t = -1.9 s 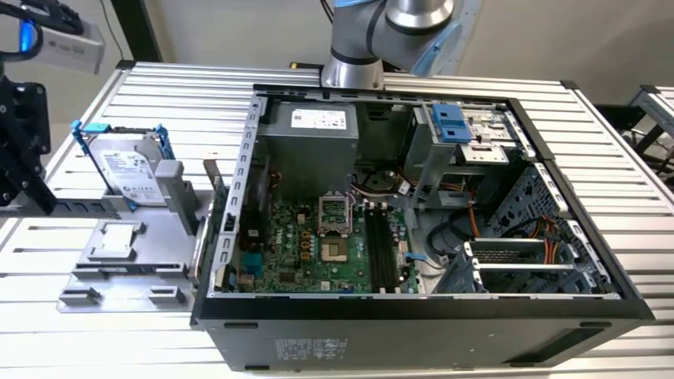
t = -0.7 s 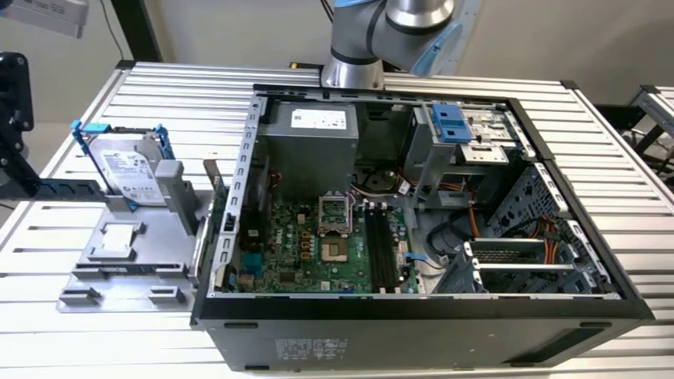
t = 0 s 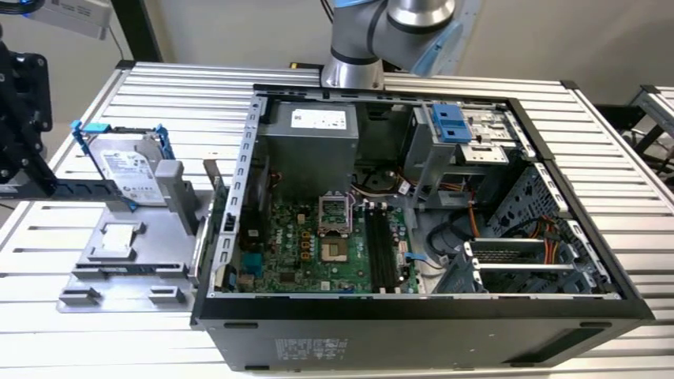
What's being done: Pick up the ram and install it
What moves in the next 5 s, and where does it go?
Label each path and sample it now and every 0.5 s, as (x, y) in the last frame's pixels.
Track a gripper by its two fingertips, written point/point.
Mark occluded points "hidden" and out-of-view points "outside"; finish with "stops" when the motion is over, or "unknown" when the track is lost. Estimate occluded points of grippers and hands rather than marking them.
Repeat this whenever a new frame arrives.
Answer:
RAM stick: (34, 191) (48, 191) (59, 191) (73, 191) (87, 190) (101, 190) (113, 188) (126, 187) (139, 185) (154, 182) (169, 179)
gripper: (46, 189)/(46, 189) (60, 189)/(60, 189) (70, 189)/(70, 189) (83, 189)/(83, 189) (98, 189)/(98, 189) (112, 189)/(112, 189) (126, 190)/(126, 190) (139, 189)/(139, 189) (152, 185)/(152, 185) (165, 181)/(165, 181) (179, 178)/(179, 178)

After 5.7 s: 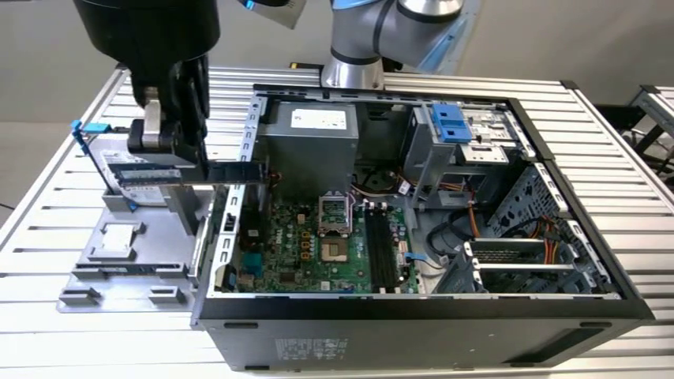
RAM stick: (191, 174) (206, 171) (227, 168) (250, 166) (275, 164) (298, 162) (321, 161) (344, 160) (365, 159) (379, 159) (393, 158)
gripper: (200, 173)/(200, 173) (218, 171)/(218, 171) (238, 168)/(238, 168) (261, 165)/(261, 165) (286, 163)/(286, 163) (309, 162)/(309, 162) (330, 161)/(330, 161) (350, 161)/(350, 161) (370, 160)/(370, 160) (388, 160)/(388, 160) (405, 160)/(405, 160)

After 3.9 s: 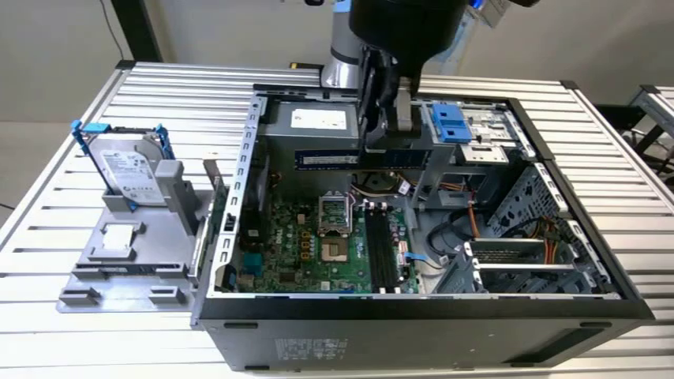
RAM stick: (362, 159) (376, 159) (391, 158) (405, 158) (417, 158) (420, 157) (423, 156) (425, 154) (421, 142) (419, 131) (417, 123)
gripper: (366, 161)/(366, 161) (385, 160)/(385, 160) (402, 160)/(402, 160) (415, 160)/(415, 160) (421, 159)/(421, 159) (427, 159)/(427, 159) (429, 159)/(429, 159) (428, 156)/(428, 156) (423, 142)/(423, 142) (420, 131)/(420, 131) (421, 125)/(421, 125)

